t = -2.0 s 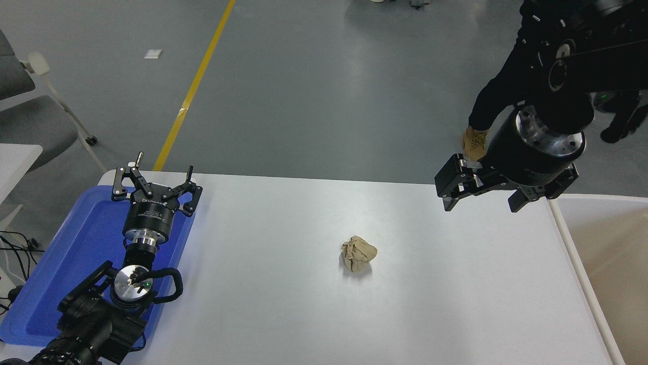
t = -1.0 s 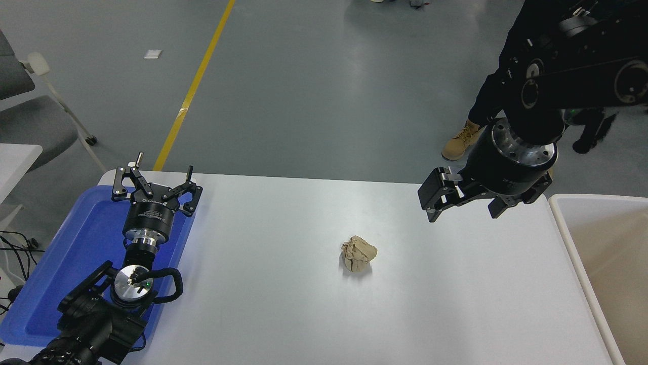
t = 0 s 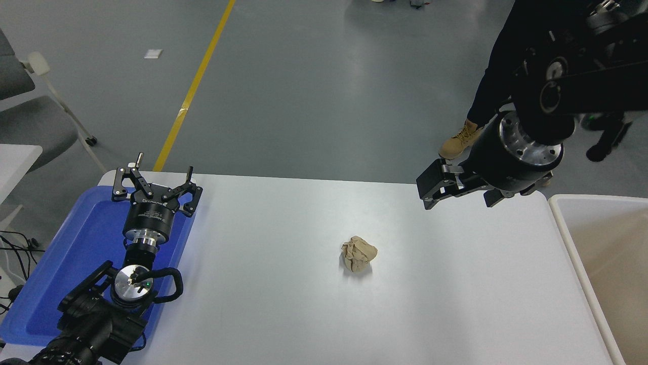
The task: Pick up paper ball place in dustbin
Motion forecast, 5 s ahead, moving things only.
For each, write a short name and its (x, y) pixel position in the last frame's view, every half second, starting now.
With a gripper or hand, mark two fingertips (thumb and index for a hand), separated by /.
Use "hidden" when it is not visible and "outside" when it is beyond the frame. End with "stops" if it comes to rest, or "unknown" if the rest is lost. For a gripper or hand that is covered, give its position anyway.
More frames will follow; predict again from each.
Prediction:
left hand: outside outside (466, 2)/(460, 10) (508, 26)/(499, 33) (544, 40)/(537, 49) (563, 39)/(559, 47) (622, 50)/(617, 58) outside (646, 59)/(642, 66) (584, 57)/(573, 56) (606, 45)/(596, 52)
robot's right gripper: (430, 201)/(487, 199) (388, 210)/(436, 207) (360, 230)/(402, 233) (358, 222)/(395, 230) (362, 229)/(396, 239) (349, 241)/(382, 252) (353, 245)/(386, 256) (355, 244)/(386, 256) (353, 248)/(380, 260) (360, 254)/(363, 255) (355, 254)/(357, 255)

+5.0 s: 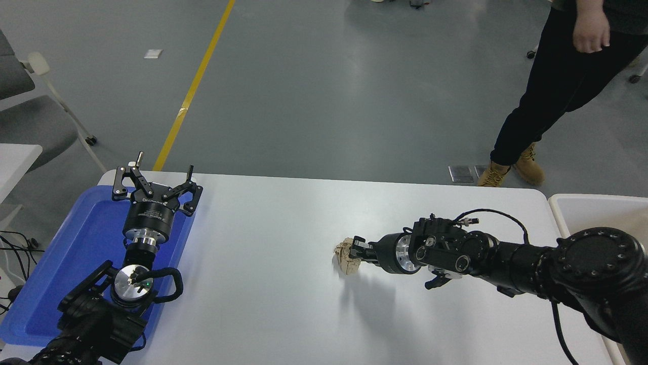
crumpled brown paper ball: (348, 255) (345, 246) (385, 217) (435, 169) (473, 132) (544, 111) (613, 105) hidden hidden hidden (636, 289)
left hand: (606, 45)/(596, 52) (511, 13)/(506, 21) outside outside (526, 21)/(516, 30) (528, 26)/(519, 33) (535, 28)/(528, 36) (526, 34)/(518, 43) (524, 41)/(517, 48) (543, 40)/(534, 48) (562, 33)/(553, 41)
right hand: outside (624, 42)/(621, 51) outside outside outside outside (623, 42)/(622, 54) (613, 39)/(612, 51) (618, 31)/(621, 38) (636, 38)/(634, 45) outside
robot's right gripper: (355, 253)/(357, 255) (351, 243)/(354, 244) (396, 210)/(400, 210) (443, 156)/(450, 155) (472, 122)/(478, 122) (549, 96)/(555, 97) outside outside outside outside (645, 280)/outside

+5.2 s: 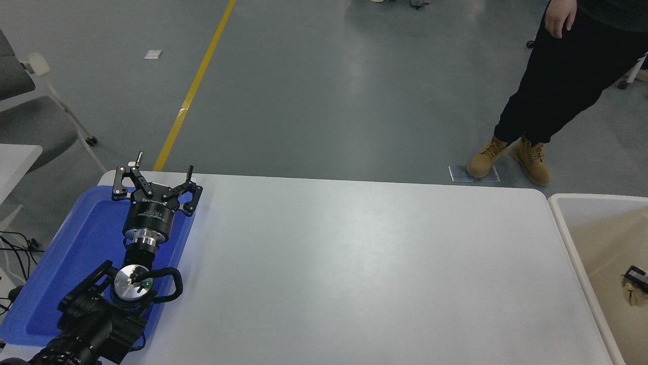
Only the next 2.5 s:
left hand: (569, 29)/(560, 38) (542, 53)/(533, 60) (549, 81)/(541, 90) (539, 81)/(529, 90) (539, 81)/(529, 88) (533, 82)/(526, 89)
robot's right gripper: (630, 277)/outside (619, 267)/outside (610, 207)/(618, 245) (597, 139)/(572, 176) (566, 129)/(530, 160) (533, 132)/(494, 157)

